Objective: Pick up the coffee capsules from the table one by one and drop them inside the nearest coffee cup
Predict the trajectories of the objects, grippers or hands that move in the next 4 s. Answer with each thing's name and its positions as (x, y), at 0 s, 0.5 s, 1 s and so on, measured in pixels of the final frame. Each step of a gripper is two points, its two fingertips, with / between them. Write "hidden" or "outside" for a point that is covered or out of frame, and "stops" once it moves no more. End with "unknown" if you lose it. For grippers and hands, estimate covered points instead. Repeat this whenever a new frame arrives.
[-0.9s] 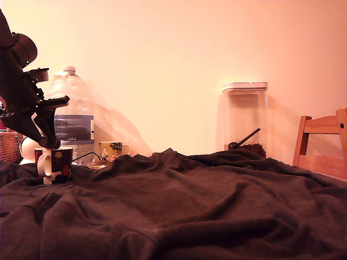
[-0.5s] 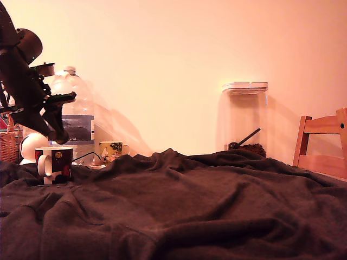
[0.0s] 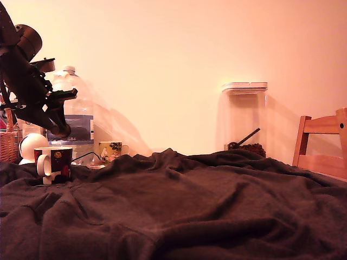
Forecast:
dark coffee capsule: (63, 131) (63, 118) (57, 134) (54, 145) hidden hidden hidden hidden hidden
gripper: (56, 129)/(64, 128) (55, 116)/(64, 114) (49, 141)/(58, 141) (42, 141)/(52, 141) (35, 140)/(55, 139) (41, 136)/(61, 135) (62, 106)/(65, 106) (58, 68)/(58, 68) (30, 74)/(30, 74)

